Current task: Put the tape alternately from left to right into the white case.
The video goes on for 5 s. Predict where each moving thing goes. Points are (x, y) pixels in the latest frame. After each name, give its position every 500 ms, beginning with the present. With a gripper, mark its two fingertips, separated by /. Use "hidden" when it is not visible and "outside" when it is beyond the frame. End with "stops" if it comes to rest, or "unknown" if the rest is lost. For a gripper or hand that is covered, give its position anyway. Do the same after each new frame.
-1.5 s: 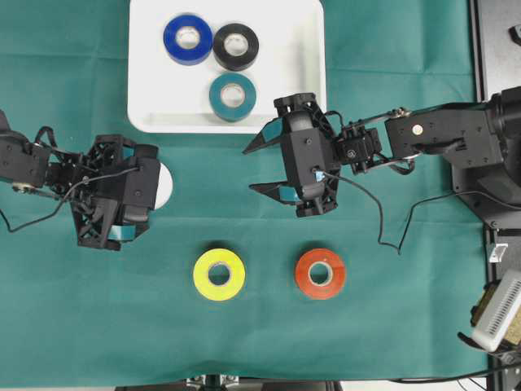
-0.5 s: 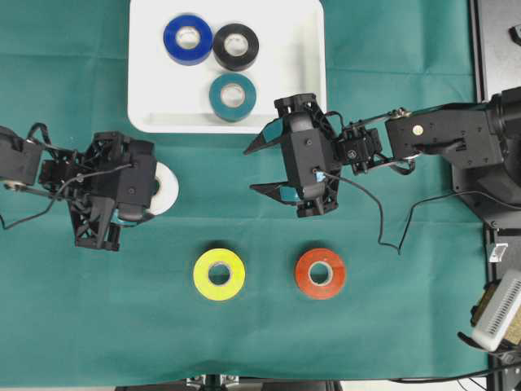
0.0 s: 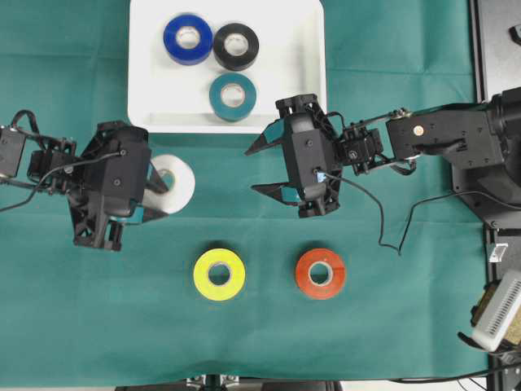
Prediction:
white tape roll: (166, 184) (166, 139) (167, 94) (167, 85) (166, 85) (178, 86) (186, 87) stops
robot's left gripper: (168, 201)/(168, 206) (174, 148)/(173, 153) (175, 108)/(175, 113) (177, 105)/(177, 110) (174, 106)/(175, 111) (174, 90)/(175, 128) (174, 93)/(175, 126) (168, 145)/(164, 178) (151, 188)/(144, 221) (128, 187)/(121, 220) (127, 179)/(121, 212)

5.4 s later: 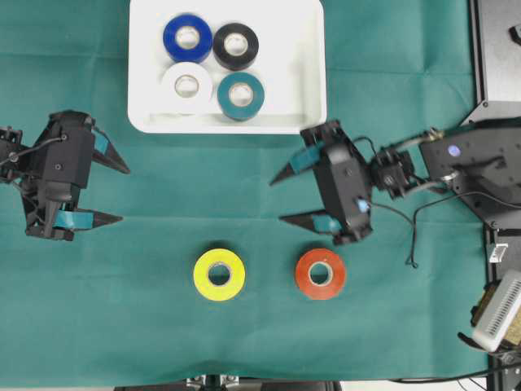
red tape roll: (320, 274) (320, 274) (320, 274) (320, 274) (319, 272) (316, 271) (313, 276) (302, 232) (288, 154) (287, 82) (283, 45)
robot's left gripper: (128, 178)/(122, 211) (129, 176)/(123, 210) (129, 174)/(124, 207) (130, 169)/(125, 201) stops
robot's right gripper: (284, 223)/(274, 181) (314, 279)/(297, 238) (327, 283)/(313, 244) (322, 277)/(310, 239) (313, 269)/(305, 242) (309, 263)/(305, 248) (308, 269)/(303, 252) (297, 232)/(295, 216) (285, 143)/(286, 127) (289, 67)/(295, 52) (287, 31)/(294, 18)

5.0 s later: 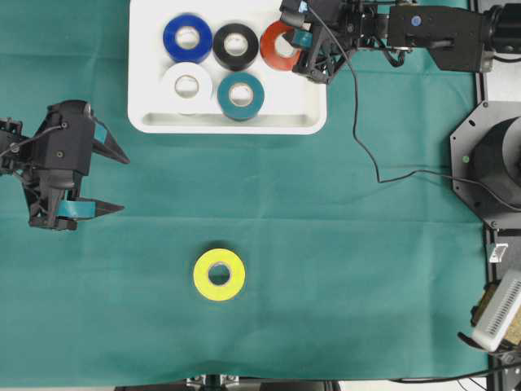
robot's left gripper: (127, 168)/(123, 201) (128, 168)/(123, 201) (128, 168)/(123, 201) (128, 168)/(123, 201) (127, 168)/(123, 201) (128, 168)/(123, 201) (135, 169)/(130, 203) (172, 193)/(167, 225) (205, 223)/(205, 254) (206, 233)/(215, 260) (211, 237)/(221, 264)
robot's right gripper: (287, 32)/(294, 18) (288, 24)/(295, 11) (283, 32)/(299, 3) (279, 56)/(294, 22) (276, 123)/(282, 83) (278, 168)/(277, 128) (285, 179)/(282, 139) (288, 180)/(285, 139) (291, 180)/(288, 141) (295, 181)/(292, 142) (297, 181)/(294, 142)

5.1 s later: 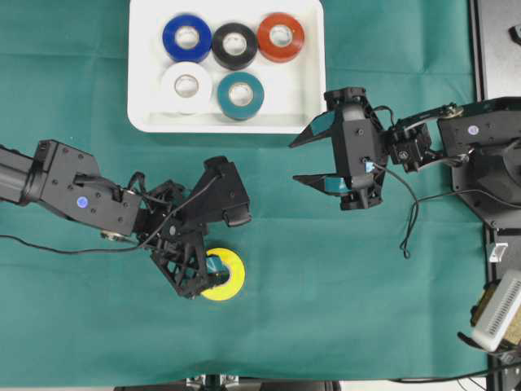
yellow tape roll: (219, 275) (219, 275) (217, 274) (215, 275) (212, 277) (201, 260) (204, 202) (210, 151) (220, 123) (235, 104) (261, 102)
robot's left gripper: (211, 238)/(221, 266) (210, 243)/(220, 271) (210, 250)/(214, 262) (211, 256)/(212, 260) (211, 262)/(213, 266) (197, 245)/(199, 249) (204, 183)/(205, 187) (209, 126)/(210, 130) (214, 86)/(216, 90) (234, 87)/(236, 91) (259, 84)/(260, 88)

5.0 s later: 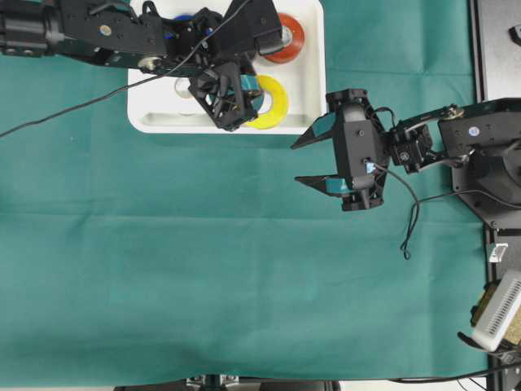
yellow tape roll: (261, 102) (279, 96) (280, 96) (282, 83) stops
robot's left gripper: (260, 84)/(261, 88) (277, 79)/(278, 82) (278, 77)/(280, 84) (275, 62)/(286, 101) (257, 89)/(264, 131) (233, 112)/(238, 154) (219, 132)/(221, 175) (204, 157)/(199, 201) (196, 155)/(191, 199) (174, 150)/(169, 195) (156, 140)/(151, 186)
robot's right gripper: (299, 182)/(296, 143) (299, 182)/(296, 143) (299, 182)/(296, 143) (299, 182)/(296, 143) (299, 182)/(296, 143) (300, 182)/(296, 143) (302, 182)/(299, 144) (303, 183)/(299, 144) (306, 181)/(303, 141) (321, 179)/(318, 139) (345, 175)/(342, 135)

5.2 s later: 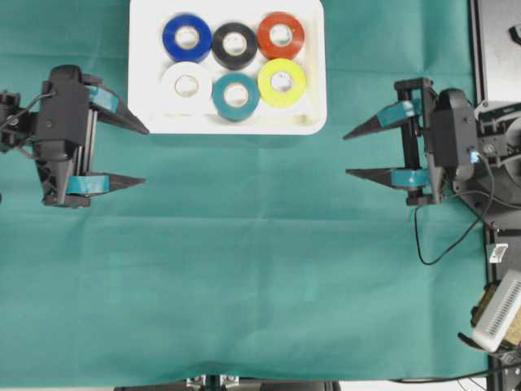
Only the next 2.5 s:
robot's left gripper: (147, 134)/(143, 180) (117, 120)/(114, 166) (83, 111)/(81, 158) (51, 104)/(48, 153) (39, 104)/(36, 153) (38, 104)/(35, 153)
robot's right gripper: (353, 174)/(349, 134) (368, 173)/(365, 131) (383, 169)/(380, 127) (386, 166)/(384, 125) (391, 162)/(390, 121) (392, 163)/(390, 123)

